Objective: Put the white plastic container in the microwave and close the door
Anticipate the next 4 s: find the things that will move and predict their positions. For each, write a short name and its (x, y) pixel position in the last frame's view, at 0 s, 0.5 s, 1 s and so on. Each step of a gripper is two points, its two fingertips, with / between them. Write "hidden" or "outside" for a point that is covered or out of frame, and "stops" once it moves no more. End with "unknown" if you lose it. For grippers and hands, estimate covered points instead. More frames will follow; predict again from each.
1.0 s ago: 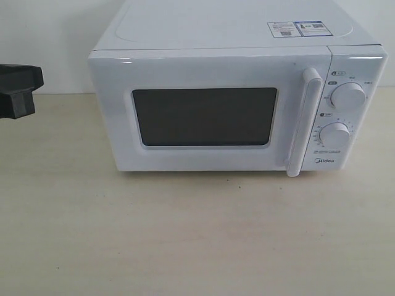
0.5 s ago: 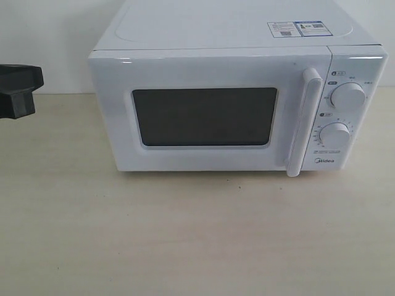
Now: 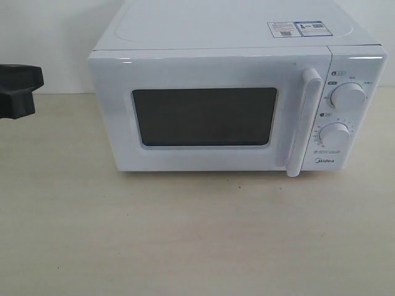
robot's left gripper: (33, 70)/(36, 70) outside outside outside outside outside stops

